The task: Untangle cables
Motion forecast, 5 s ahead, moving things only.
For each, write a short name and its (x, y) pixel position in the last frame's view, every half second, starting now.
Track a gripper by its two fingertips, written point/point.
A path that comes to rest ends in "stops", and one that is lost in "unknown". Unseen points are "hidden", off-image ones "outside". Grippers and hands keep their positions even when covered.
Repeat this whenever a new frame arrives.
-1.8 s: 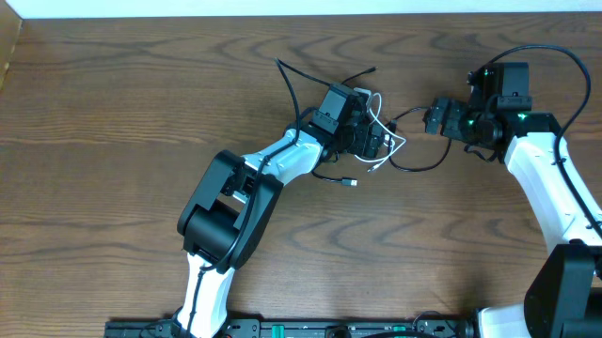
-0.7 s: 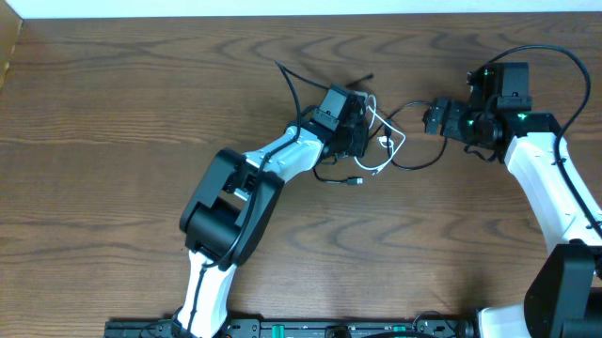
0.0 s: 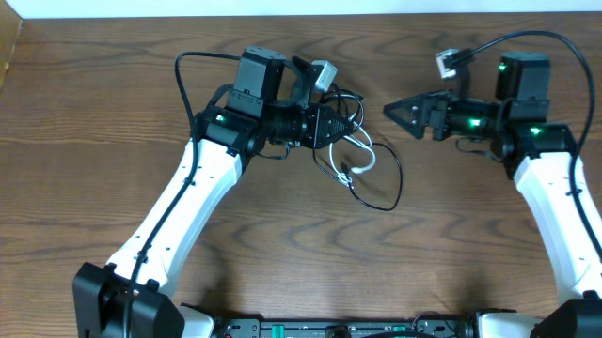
white cable: (352, 155) (350, 147) (386, 146) (361, 142) (330, 150) (299, 159) (313, 150) (325, 161) (355, 164) (336, 169) (328, 173)
long black cable: (342, 122) (346, 124) (376, 122) (353, 122) (320, 134) (287, 146) (304, 133) (325, 139) (338, 132) (291, 150) (284, 142)
short black USB cable: (368, 163) (360, 157) (384, 166) (386, 160) (363, 165) (340, 171) (350, 171) (355, 175) (383, 188) (379, 170) (379, 168)
robot's left gripper: (351, 127)/(353, 127) (353, 126)/(354, 127) (298, 106)/(299, 106) (205, 123)/(208, 122) (245, 137)/(269, 136) (266, 153)/(280, 151) (293, 132)/(294, 132) (325, 127)/(326, 127) (331, 127)/(332, 128) (271, 103)/(272, 102) (308, 95)/(308, 96)
robot's right gripper: (384, 109)/(402, 105) (370, 123)/(378, 125) (471, 142)/(471, 142) (489, 115)/(489, 115) (451, 118)/(459, 121) (445, 117)/(462, 124) (398, 106)/(419, 109) (334, 122)/(349, 119) (357, 143)/(371, 147) (462, 143)/(472, 149) (372, 135)/(387, 132)

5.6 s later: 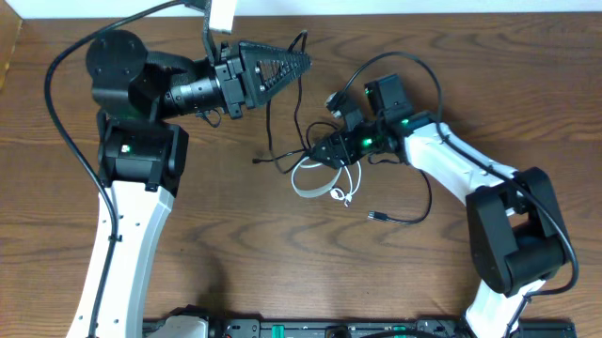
white cable: (326, 177) (395, 143) (455, 138) (475, 137) (474, 134) (473, 132) (472, 131) (472, 131) (458, 131) (386, 134) (355, 135)
long black cable: (293, 122) (282, 80) (243, 64) (196, 94) (268, 104) (340, 113) (500, 27) (564, 111) stops
short black USB cable: (383, 171) (428, 161) (482, 152) (483, 156) (483, 156) (483, 156) (483, 156) (483, 156) (472, 151) (421, 130) (365, 103)
robot's left gripper: (306, 59)/(307, 59) (226, 15)/(226, 15) (67, 10)/(67, 9) (213, 58)/(214, 57) (287, 64)/(288, 64) (307, 77)/(311, 80) (283, 96)/(312, 100) (332, 97)/(368, 111) (413, 115)/(436, 130) (368, 108)/(369, 109) (313, 58)/(315, 59)
robot's right gripper: (311, 154)/(329, 143) (400, 138)/(428, 145) (457, 124)/(496, 138) (393, 122)/(421, 118) (269, 133)/(271, 93) (305, 100)/(305, 100) outside outside (534, 59)/(569, 87) (480, 46)/(510, 66) (368, 90)/(385, 84)

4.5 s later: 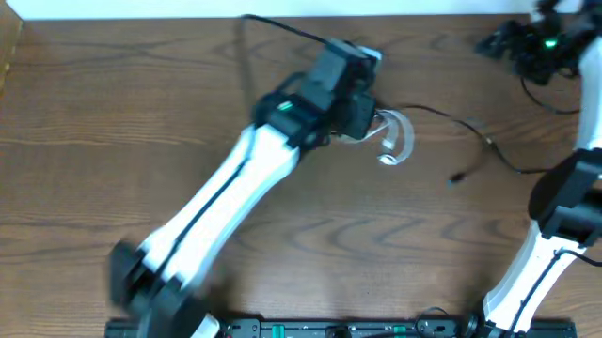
white cable: (386, 134) (355, 135) (324, 129) (308, 125) (293, 121) (296, 126) (286, 127) (287, 118) (214, 111) (197, 144) (257, 171)
short black USB cable: (421, 130) (365, 103) (313, 76) (303, 80) (293, 83) (293, 81) (290, 84) (271, 83) (213, 90) (207, 106) (256, 136)
robot's left gripper: (368, 108)/(369, 109) (313, 58)/(315, 59) (291, 22)/(293, 23) (280, 21)/(281, 22) (280, 25)/(282, 25) (281, 28)/(282, 29) (273, 23)/(274, 23) (261, 16)/(262, 16) (149, 14)/(151, 13) (194, 53)/(195, 52) (238, 85)/(239, 84)
robot's right gripper: (480, 46)/(510, 66) (368, 90)/(385, 84) (323, 120)/(347, 126) (301, 110)/(304, 107) (305, 92)/(306, 86) (310, 90)/(305, 85) (301, 102)/(297, 99) (309, 122)/(309, 122) (426, 86)/(426, 86) (357, 97)/(368, 94) (318, 120)/(329, 113)

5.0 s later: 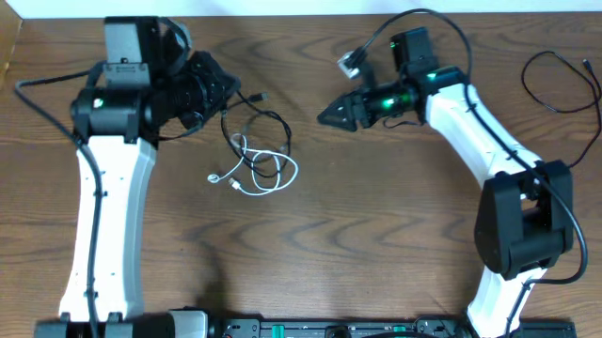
white cable: (257, 171) (272, 175) (277, 185) (277, 185) (277, 185) (275, 185) (270, 187) (281, 184) (293, 182) (310, 172) (311, 159)
short black USB cable: (256, 136) (273, 160) (287, 171) (281, 164) (277, 161) (276, 158) (271, 158) (298, 148) (314, 147) (322, 128) (316, 105)
robot's left gripper: (238, 85)/(239, 84) (282, 157)/(284, 156) (310, 174)/(311, 174) (309, 150)/(309, 150) (312, 153)/(313, 152) (310, 154)/(311, 153) (303, 145)/(304, 145) (281, 143)/(303, 140) (306, 133)/(328, 140) (300, 99)/(304, 100) (274, 87)/(276, 87)
robot's right gripper: (318, 120)/(329, 113) (330, 131)/(344, 125) (336, 142)/(351, 137) (335, 141)/(350, 135) (307, 160)/(318, 157) (304, 150)/(316, 146) (305, 154)/(305, 154) (345, 137)/(345, 137) (343, 143)/(343, 143) (364, 136)/(364, 136) (452, 105)/(470, 111)

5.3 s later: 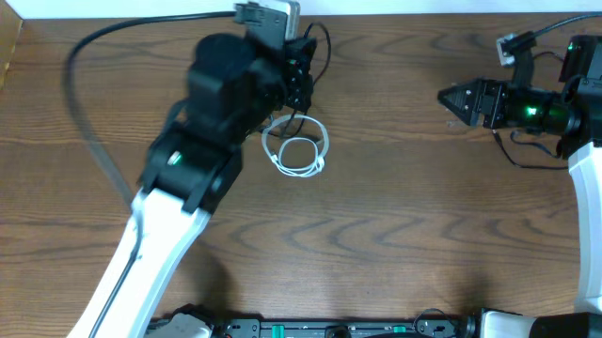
white cable: (296, 148) (304, 163) (307, 168) (306, 174) (343, 168) (397, 151) (410, 149) (410, 149) (410, 149) (411, 150) (420, 147)
short black USB cable: (301, 86) (302, 90) (289, 136) (294, 152) (390, 120) (511, 106) (557, 116) (564, 113) stops
robot's left gripper: (313, 38)/(315, 38) outside (278, 89)/(280, 89) (304, 124)/(305, 124) (272, 115)/(303, 118) (253, 116)/(289, 115) (254, 117)/(290, 117) (253, 120)/(289, 122) (243, 119)/(279, 118) stops
robot's right gripper: (438, 94)/(459, 94) (415, 90)/(423, 62) (355, 124)/(359, 81) (300, 132)/(298, 107) outside (565, 19)/(565, 19) outside (485, 72)/(518, 91) (386, 155)/(403, 143) (393, 160)/(394, 159) (521, 48)/(521, 48)

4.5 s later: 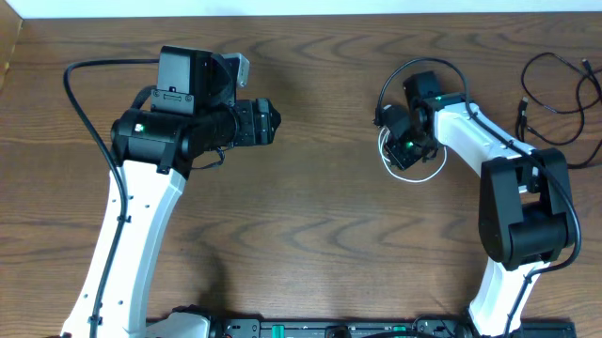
white cable: (411, 150) (420, 147) (422, 146) (424, 150) (427, 154) (427, 138) (428, 118) (428, 118) (485, 139) (557, 164) (585, 177)
robot's left gripper: (243, 119)/(279, 119) (243, 119)/(279, 119) (243, 120)/(279, 119) (242, 124)/(279, 122) (242, 126)/(278, 125) (242, 127)/(278, 126) stops
robot's right gripper: (393, 160)/(394, 159) (521, 48)/(521, 48) (477, 91)/(489, 93) (398, 160)/(410, 154) (397, 173)/(408, 168) (412, 134)/(412, 134) (598, 78)/(600, 79) (422, 117)/(442, 114) (423, 75)/(423, 75) outside (514, 56)/(563, 68)

